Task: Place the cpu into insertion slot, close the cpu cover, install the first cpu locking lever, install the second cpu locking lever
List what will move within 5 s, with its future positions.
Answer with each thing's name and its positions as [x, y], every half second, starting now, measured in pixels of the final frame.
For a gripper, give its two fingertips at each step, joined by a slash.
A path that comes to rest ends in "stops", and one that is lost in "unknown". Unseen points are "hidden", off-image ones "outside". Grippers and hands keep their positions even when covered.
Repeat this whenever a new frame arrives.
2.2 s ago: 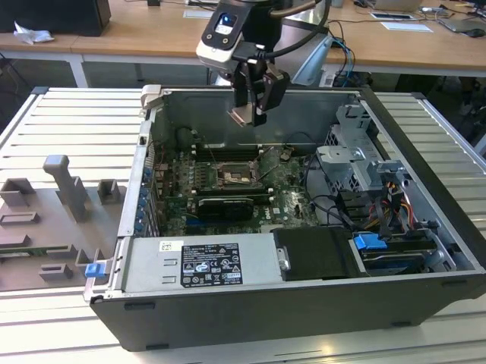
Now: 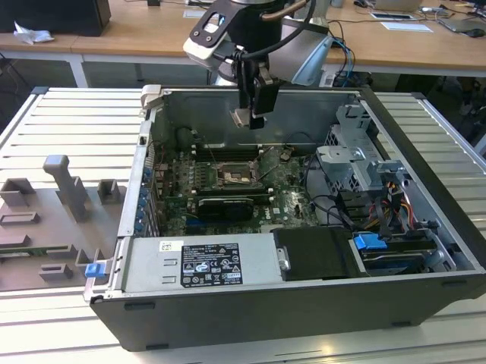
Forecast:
silver CPU chip: [248, 117] [248, 119] [248, 120] [248, 122] [248, 123] [248, 124] [248, 125] [248, 126] [248, 128] stops
gripper: [255, 130]/[246, 113] [255, 131]/[247, 115] [255, 134]/[247, 117] [255, 135]/[247, 119] [255, 135]/[246, 119] [254, 136]/[246, 120] [254, 137]/[246, 121] [254, 139]/[246, 122] [253, 140]/[247, 123] stops

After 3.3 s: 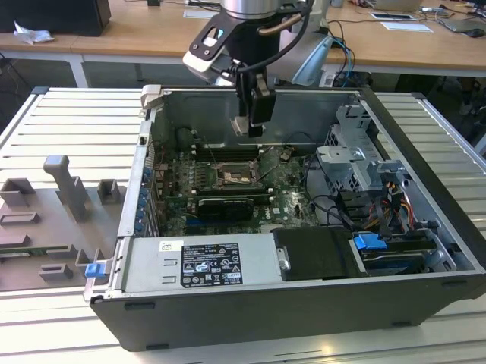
silver CPU chip: [248, 125] [248, 127] [248, 129] [248, 131] [247, 133] [247, 137] [247, 140] [246, 144] [246, 149] [246, 153] [245, 157]
gripper: [254, 138]/[246, 121] [254, 140]/[247, 123] [253, 141]/[246, 124] [253, 142]/[246, 126] [253, 145]/[246, 128] [252, 148]/[246, 131] [251, 153]/[247, 136] [249, 158]/[248, 141] [249, 162]/[248, 145] [248, 167]/[247, 150] [247, 172]/[247, 155]

